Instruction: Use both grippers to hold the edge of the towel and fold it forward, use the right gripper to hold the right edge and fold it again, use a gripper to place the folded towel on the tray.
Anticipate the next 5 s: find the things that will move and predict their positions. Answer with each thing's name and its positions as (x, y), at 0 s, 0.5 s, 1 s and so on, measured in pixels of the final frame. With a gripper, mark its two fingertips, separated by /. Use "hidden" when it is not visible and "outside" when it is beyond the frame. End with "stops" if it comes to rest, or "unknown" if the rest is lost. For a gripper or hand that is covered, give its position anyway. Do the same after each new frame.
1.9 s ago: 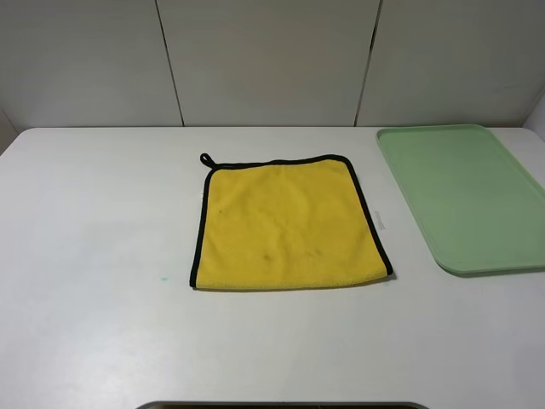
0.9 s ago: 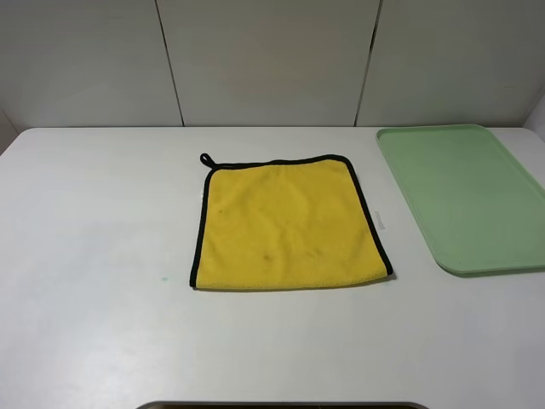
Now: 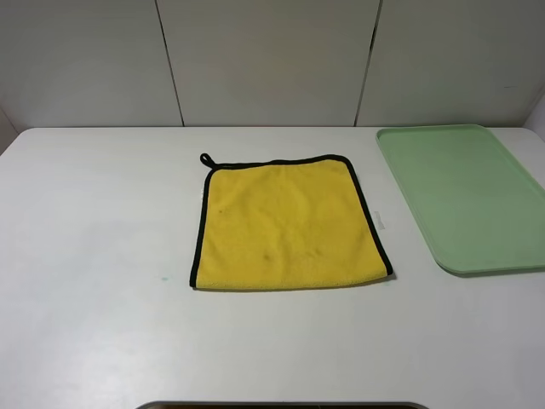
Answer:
left gripper: outside outside outside outside outside (130, 228)/(117, 165) (162, 225)/(153, 169) (183, 237)/(174, 180) (189, 281)/(187, 225) (192, 302)/(195, 247) (204, 298)/(205, 246)
right gripper: outside outside outside (459, 165)/(496, 118) (385, 212)/(414, 158) (326, 255)/(345, 196) (331, 282)/(339, 222) (346, 305)/(350, 246) (359, 306)/(359, 252) (362, 313)/(360, 258) (363, 318)/(360, 262)

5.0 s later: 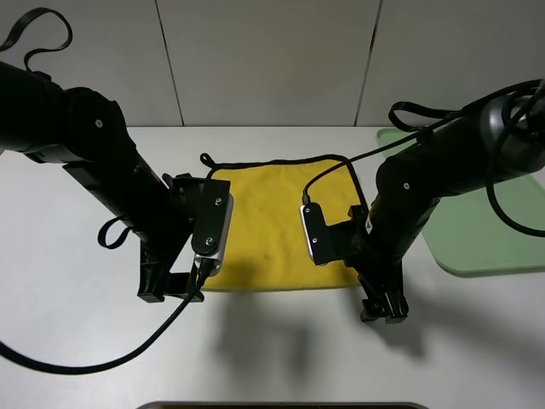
yellow towel with black trim: (287, 224) (287, 224) (287, 225) (286, 226) (284, 228) (284, 232) (284, 233) (287, 231) (288, 234) (286, 240) (284, 246)
left gripper: (204, 298)/(205, 246) (207, 308)/(210, 255) (212, 308)/(214, 262) (216, 297)/(216, 265) (220, 287)/(218, 270) (219, 281)/(218, 275) (219, 280)/(218, 275) (218, 274)/(218, 269) (216, 262)/(216, 257) (207, 252)/(207, 247) (189, 263)/(190, 257)
right gripper: (363, 318)/(360, 262) (363, 318)/(360, 262) (362, 318)/(359, 263) (361, 318)/(358, 265) (356, 315)/(353, 268) (344, 286)/(344, 278) (344, 285)/(344, 279) (352, 279)/(352, 273) (352, 278)/(353, 271) (348, 281)/(349, 274) (363, 276)/(364, 269)

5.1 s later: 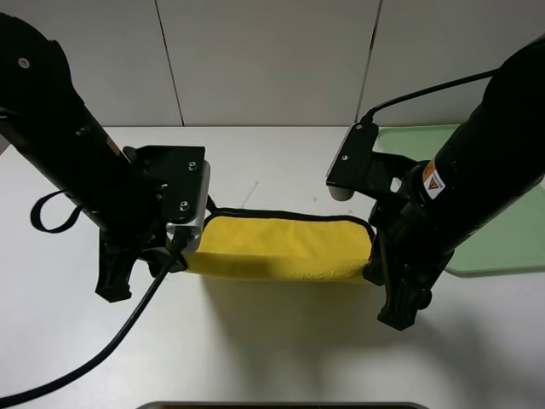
yellow towel with black trim: (284, 247) (281, 254) (277, 258) (282, 261) (284, 260) (286, 257) stops
left gripper: (186, 265)/(187, 259) (179, 259)/(180, 253) (180, 246)/(181, 241) (193, 238)/(194, 233) (204, 233)/(205, 228) (212, 225)/(212, 218) (227, 232)/(220, 193) (223, 240)/(216, 192) (203, 243)/(172, 189) (132, 227)/(78, 175) outside
right gripper: (365, 274)/(367, 268) (365, 262)/(367, 255) (355, 243)/(356, 237) (349, 234)/(350, 228) (342, 231)/(343, 225) (340, 231)/(341, 221) (337, 256)/(341, 208) (336, 255)/(342, 206) (327, 251)/(343, 199) (320, 260)/(341, 205) (318, 262)/(340, 207)

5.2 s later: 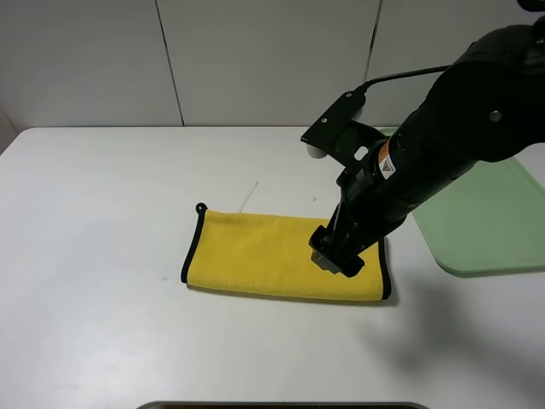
right gripper: (318, 262)/(340, 207) (316, 262)/(339, 206) (314, 260)/(337, 205) (309, 259)/(336, 205) (301, 260)/(336, 208) (304, 257)/(349, 215) (321, 250)/(379, 229) (337, 243)/(409, 242) (340, 252)/(410, 251) (344, 261)/(411, 260) (347, 268)/(408, 268)

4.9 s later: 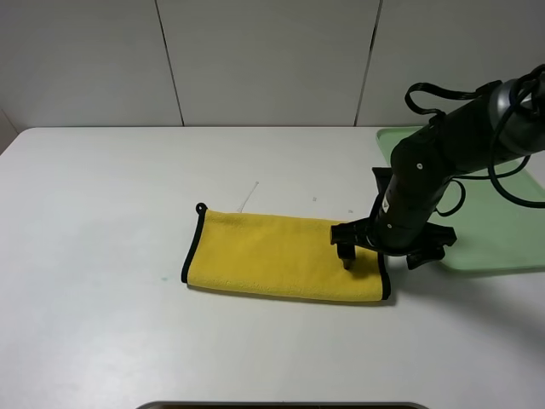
yellow towel with black trim: (287, 256) (287, 256) (295, 256) (309, 259) (313, 236) (326, 208) (342, 193) (328, 203) (313, 214) (304, 222) (298, 227)
right gripper: (347, 268)/(411, 268) (347, 268)/(399, 268) (362, 264)/(372, 261) (376, 257)/(381, 254) (369, 200)/(375, 198) (370, 167)/(376, 163) (381, 156)/(387, 152) (347, 169)/(353, 165) (319, 193)/(325, 189) (288, 210)/(313, 194) (265, 221)/(311, 190)

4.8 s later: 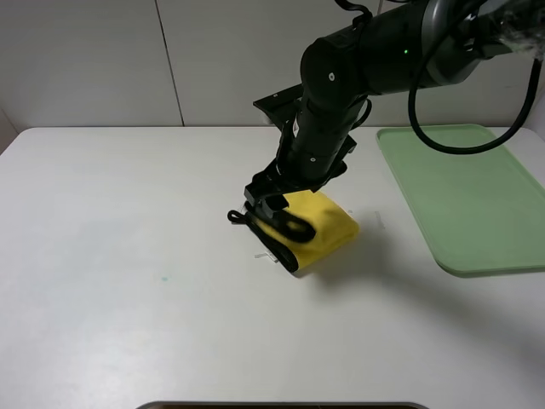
yellow towel with black trim: (298, 226) (297, 228) (297, 228) (297, 228) (298, 227) (300, 225) (303, 223) (307, 221) (318, 216) (353, 206) (395, 199)
right gripper: (267, 217)/(312, 191) (263, 224)/(311, 189) (279, 223)/(323, 189) (295, 223)/(336, 189) (307, 222)/(342, 193) (310, 222)/(327, 208) (314, 220)/(322, 213) (320, 214)/(327, 209) (333, 206)/(339, 202) (367, 191)/(373, 186) (409, 186)/(416, 182)

